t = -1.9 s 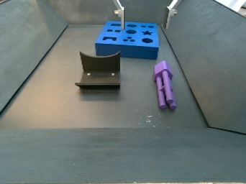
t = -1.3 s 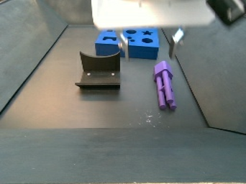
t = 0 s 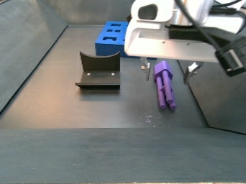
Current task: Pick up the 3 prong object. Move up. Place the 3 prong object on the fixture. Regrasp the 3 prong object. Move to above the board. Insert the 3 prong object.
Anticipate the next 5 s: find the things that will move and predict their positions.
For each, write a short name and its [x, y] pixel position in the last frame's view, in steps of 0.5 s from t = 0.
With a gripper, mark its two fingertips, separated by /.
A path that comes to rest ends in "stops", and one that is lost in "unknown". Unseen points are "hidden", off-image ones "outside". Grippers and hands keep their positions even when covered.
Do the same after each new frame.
purple three-prong object: [165, 83] [163, 82] [163, 82] [164, 83] [166, 84] [165, 81] [166, 72] [168, 62] [171, 51] [177, 35] [171, 17]
gripper: [149, 79]/[182, 82] [140, 85]/[171, 87] [147, 96]/[177, 97] [158, 96]/[171, 97] [159, 98]/[173, 98] [158, 96]/[171, 97] [160, 86]/[174, 87] [161, 78]/[176, 79] [163, 67]/[179, 68] [167, 51]/[185, 52] [166, 33]/[185, 34]

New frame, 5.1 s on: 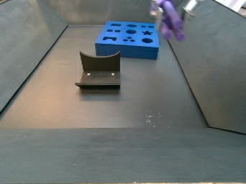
purple three-prong object: [169, 13] [146, 4] [131, 3] [119, 4] [111, 9] [102, 14] [100, 34] [100, 50] [99, 55] stops
gripper: [161, 30]/[178, 30] [138, 19]/[153, 19] [122, 13]/[136, 14] [110, 18]/[125, 18] [102, 24]/[118, 24] [93, 24]/[109, 23] [93, 42]/[108, 42] [94, 62]/[107, 62] [93, 72]/[105, 72] [83, 63]/[111, 63] [78, 43]/[110, 44]

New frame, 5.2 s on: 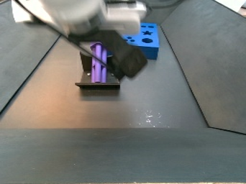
purple three-prong object: [99, 55] [99, 55] [99, 55] [99, 55] [99, 55] [99, 55] [99, 55] [99, 55] [99, 55] [99, 54] [99, 49]
gripper: [77, 37]/[110, 37] [75, 4]/[108, 3] outside outside outside outside outside [83, 11]/[114, 7] [87, 35]/[115, 32] [88, 52]/[114, 50] [94, 48]/[107, 47]

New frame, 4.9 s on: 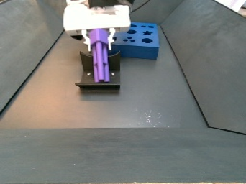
purple three-prong object: [100, 53] [97, 33] [95, 13] [93, 2] hidden hidden hidden hidden hidden hidden [126, 0]
gripper: [95, 51]/[107, 51] [92, 34]/[105, 33] [89, 11]/[104, 11] outside outside outside outside outside outside outside outside

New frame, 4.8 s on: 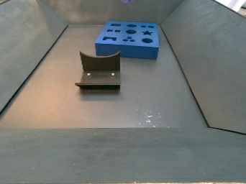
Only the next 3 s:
purple three-prong object: [126, 0] [126, 0] [126, 0] [126, 15] [126, 17] [126, 21] [126, 25]
gripper: outside outside outside [126, 6]/[133, 7] [129, 7]/[135, 9] [131, 7]/[137, 9] [130, 15]/[134, 19]

